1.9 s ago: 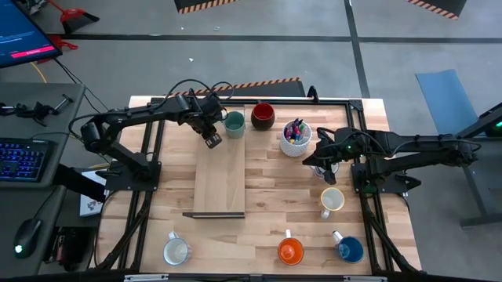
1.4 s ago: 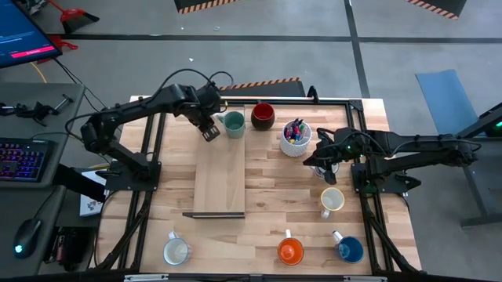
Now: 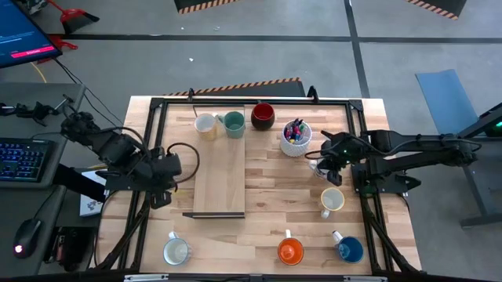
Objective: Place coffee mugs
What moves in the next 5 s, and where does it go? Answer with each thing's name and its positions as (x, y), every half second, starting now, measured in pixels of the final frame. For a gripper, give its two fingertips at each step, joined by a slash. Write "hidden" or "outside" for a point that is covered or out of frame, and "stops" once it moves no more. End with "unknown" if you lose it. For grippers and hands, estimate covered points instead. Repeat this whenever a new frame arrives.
white mug with blue pattern: (325, 168) (324, 167) (322, 165) (315, 161) (303, 159) (292, 157) (264, 147) (248, 144) (241, 144) (239, 145) (238, 147)
robot's left gripper: (174, 181)/(175, 184) (179, 170)/(179, 174) (180, 167)/(180, 171) (180, 167)/(180, 171) (169, 162)/(170, 165) (174, 172)/(175, 175) (181, 182)/(181, 185) (183, 198)/(182, 202) stops
robot's right gripper: (317, 167)/(317, 167) (319, 171)/(320, 167) (320, 173)/(323, 168) (317, 173)/(320, 168) (311, 167)/(312, 167) (286, 166)/(286, 166) (264, 155)/(264, 155) (245, 148)/(245, 148) (235, 152)/(235, 152) (237, 153)/(237, 153) (237, 157)/(237, 156)

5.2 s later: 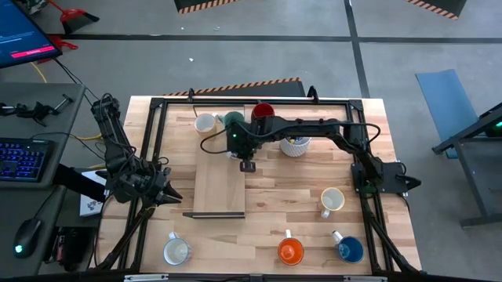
robot's right gripper: (237, 157)/(237, 156) (233, 156)/(233, 153) (230, 155)/(230, 151) (236, 144)/(236, 139) (264, 146)/(264, 141) (263, 120)/(264, 117) (260, 116)/(261, 112) (259, 116)/(260, 113) (258, 119)/(259, 115) (257, 123)/(259, 120) (257, 126)/(258, 123)

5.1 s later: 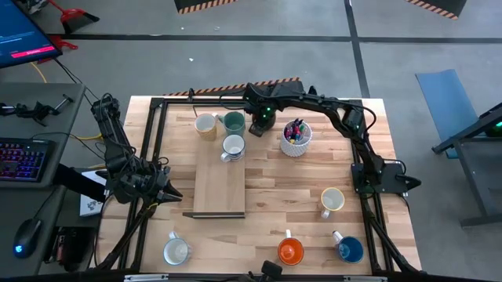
black mug with red interior: (263, 116) (263, 110) (259, 102) (250, 116) (237, 144) (228, 168) (232, 177) (234, 177) (235, 172) stops
robot's right gripper: (257, 125)/(258, 123) (260, 126)/(260, 126) (257, 101)/(257, 101) (228, 118)/(228, 118) (221, 158)/(221, 158) (230, 188)/(230, 188) (234, 198)/(234, 198) (236, 196)/(236, 196) (238, 191)/(238, 191) (238, 188)/(238, 187) (237, 187)/(237, 184)

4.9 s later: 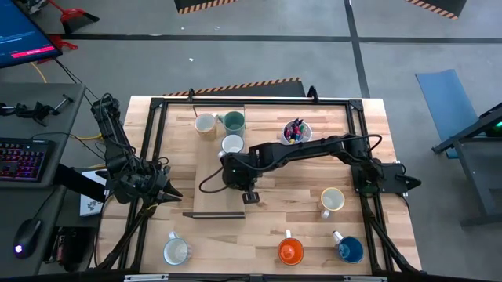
robot's left gripper: (182, 197)/(181, 200) (182, 197)/(181, 200) (182, 197)/(181, 200) (182, 197)/(181, 200) (182, 197)/(182, 200) (182, 197)/(182, 200) (183, 196)/(182, 200) (183, 196)/(182, 200) (183, 196)/(182, 200) (176, 213)/(174, 216) (175, 225)/(173, 229)
robot's right gripper: (237, 187)/(237, 185) (236, 187)/(235, 183) (233, 184)/(233, 180) (229, 188)/(228, 184) (231, 193)/(230, 189) (230, 188)/(229, 184) (232, 184)/(231, 180) (236, 185)/(235, 181) (277, 181)/(276, 177) (292, 180)/(292, 176) (302, 181)/(302, 177)

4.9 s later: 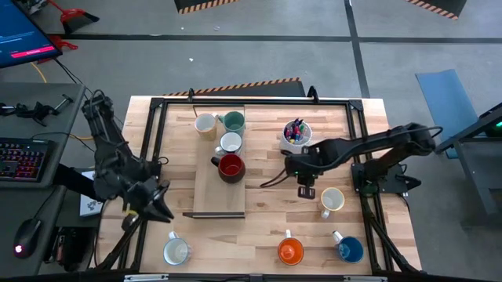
robot's left gripper: (174, 222)/(171, 225) (177, 245)/(177, 248) (175, 242)/(176, 244) (177, 242)/(178, 244) (174, 238)/(175, 241) (173, 238)/(173, 241) (172, 238)/(173, 241) (174, 239)/(175, 242) (170, 237)/(170, 238) (167, 232)/(167, 232) (161, 221)/(161, 221)

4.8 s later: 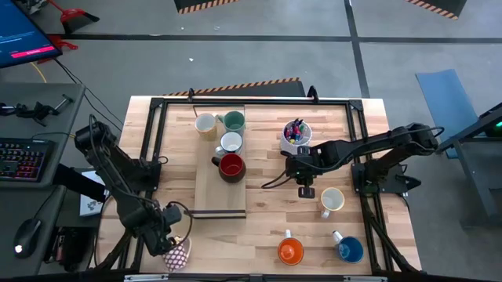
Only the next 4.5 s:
robot's left gripper: (166, 229)/(166, 229) (155, 219)/(155, 219) (149, 219)/(150, 221) (151, 224)/(153, 232) (159, 222)/(161, 229) (163, 228)/(164, 235) (164, 231)/(165, 238) (164, 239)/(165, 246) (166, 234)/(167, 241) (166, 239)/(166, 246)

